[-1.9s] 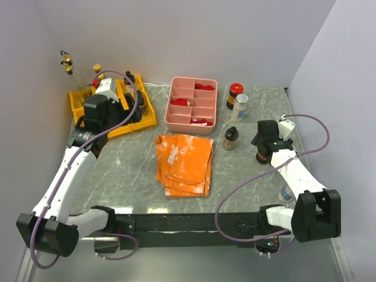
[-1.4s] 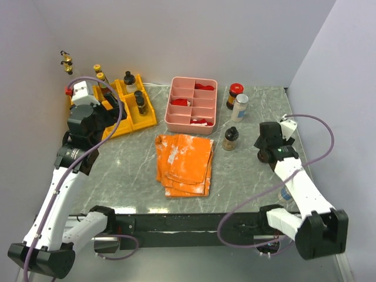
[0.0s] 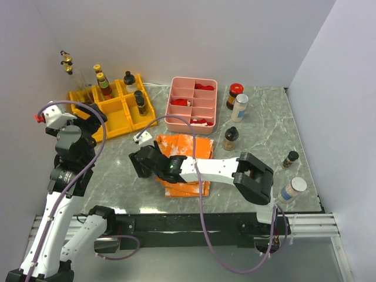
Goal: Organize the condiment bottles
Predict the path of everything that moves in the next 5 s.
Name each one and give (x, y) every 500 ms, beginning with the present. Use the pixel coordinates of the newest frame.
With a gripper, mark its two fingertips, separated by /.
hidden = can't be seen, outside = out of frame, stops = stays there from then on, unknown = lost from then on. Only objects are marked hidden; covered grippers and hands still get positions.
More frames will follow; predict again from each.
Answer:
red-lidded dark sauce jar: hidden (142, 164) (142, 164) (142, 164) (142, 164) (139, 160) (126, 143) (91, 120) (88, 118) stops
robot's left gripper: (75, 118)/(95, 104) (96, 120)/(116, 111) (118, 145)/(137, 138) (134, 152)/(154, 145) (128, 156)/(149, 149) (133, 165)/(147, 161) (116, 141)/(131, 135) (78, 120)/(91, 111) (79, 117)/(92, 109) (79, 117)/(94, 109) (74, 104)/(93, 93)
robot's right gripper: (137, 166)/(150, 157) (132, 161)/(151, 151) (169, 160)/(188, 149) (192, 161)/(210, 152) (198, 162)/(216, 153) (199, 162)/(217, 153) (201, 162)/(219, 153) (202, 162)/(219, 153) (200, 161)/(219, 151) (199, 161)/(217, 152) (202, 151)/(223, 145)

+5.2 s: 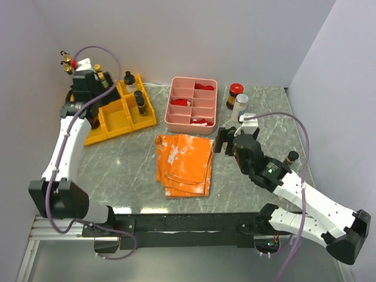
black-capped shaker of tan seasoning: (230, 139) (230, 139) (229, 138) hidden hidden hidden (142, 163) (142, 163) (142, 163) (142, 163) (141, 156)
robot's left gripper: (95, 100)/(116, 92) (122, 113)/(142, 109) (117, 110)/(137, 106) (95, 110)/(116, 102) (83, 112)/(105, 101) (80, 113)/(102, 101) (81, 112)/(103, 100) (95, 124)/(115, 112) (121, 155)/(140, 148) (132, 164)/(151, 159) (134, 161)/(148, 158)
robot's right gripper: (217, 137)/(239, 137) (220, 132)/(240, 134) (221, 131)/(238, 134) (223, 130)/(237, 132) (176, 125)/(192, 122) (137, 153)/(150, 146) (129, 159)/(145, 150) (138, 153)/(158, 142) (176, 161)/(196, 152) (188, 158)/(208, 150) (193, 157)/(214, 149)

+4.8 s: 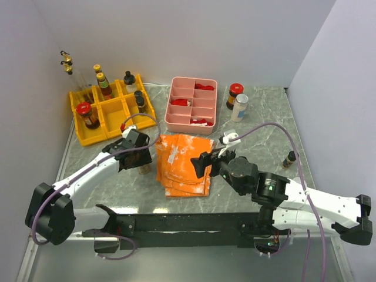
black-capped shaker of tan seasoning: (142, 163) (140, 145) hidden hidden hidden hidden hidden hidden hidden (132, 86) hidden
robot's left gripper: (135, 164)/(148, 160) (131, 136)/(146, 132) (120, 85)/(135, 80) (124, 81)/(138, 78) (124, 84)/(136, 82) (126, 84)/(138, 82) (126, 87)/(138, 85) (126, 87)/(139, 85) (123, 83)/(137, 81) (120, 67)/(139, 64) (140, 84)/(160, 83)
robot's right gripper: (192, 158)/(212, 150) (196, 157)/(216, 149) (199, 157)/(219, 148) (196, 158)/(215, 148) (192, 157)/(212, 147) (192, 155)/(213, 146) (193, 154)/(214, 145) (194, 153)/(215, 144) (194, 152)/(215, 143) (195, 149)/(216, 143) (220, 131)/(240, 141)

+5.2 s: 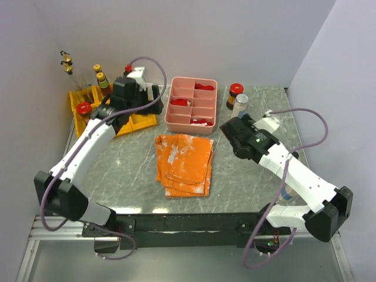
robot's left gripper: (142, 104)/(162, 105) (139, 109)/(159, 110) (139, 109)/(160, 111) (137, 109)/(157, 110) (135, 108)/(156, 109) (124, 108)/(147, 107) (114, 105)/(138, 103) (115, 106)/(138, 103) (112, 107)/(135, 103) (111, 106)/(135, 103) (108, 106)/(132, 102)
robot's right gripper: (240, 130)/(256, 145) (294, 154)/(301, 176) (301, 146)/(307, 166) (294, 147)/(300, 165) (291, 152)/(296, 165) (287, 150)/(289, 155) (275, 138)/(287, 153) (297, 150)/(305, 169) (297, 149)/(305, 167) (294, 154)/(299, 166) (274, 143)/(281, 149)

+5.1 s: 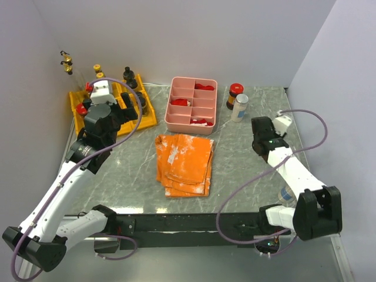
small black-capped spice bottle: hidden hidden hidden hidden hidden (145, 164) (145, 164) (145, 164) (144, 152) (140, 119) (137, 108)
robot's left gripper: (108, 106)/(131, 102) (96, 113)/(120, 108) (88, 130)/(110, 124) (92, 134)/(113, 129) (97, 133)/(119, 127) (121, 148)/(142, 144) (134, 158)/(149, 155) (138, 161)/(151, 158) (139, 157)/(148, 155) (131, 109)/(139, 107) (134, 103)/(142, 102)
robot's right gripper: (264, 139)/(273, 144) (187, 131)/(197, 130) (140, 152)/(150, 148) (139, 162)/(148, 157) (142, 165)/(159, 156) (178, 166)/(198, 157) (185, 167)/(205, 159) (186, 166)/(206, 158) (187, 164)/(208, 157) (190, 162)/(210, 154) (190, 159)/(210, 152)

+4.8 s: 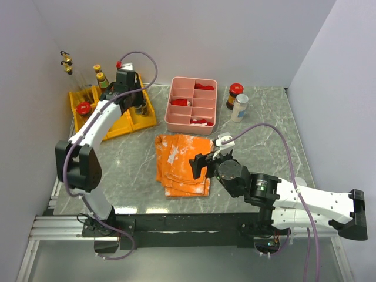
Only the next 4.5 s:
robot's left gripper: (134, 101)/(142, 100) (131, 101)/(139, 100) (133, 106)/(140, 105) (131, 107)/(144, 105) (131, 103)/(148, 99) (127, 105)/(145, 102) (134, 115)/(152, 113) (132, 114)/(150, 113) stops
robot's right gripper: (190, 160)/(211, 152) (190, 159)/(211, 150) (191, 157)/(212, 149) (192, 158)/(212, 149) (193, 150)/(215, 148) (246, 135)/(262, 151) (293, 156)/(300, 178) (304, 167)/(309, 190) (303, 167)/(308, 190) (301, 169)/(307, 191)

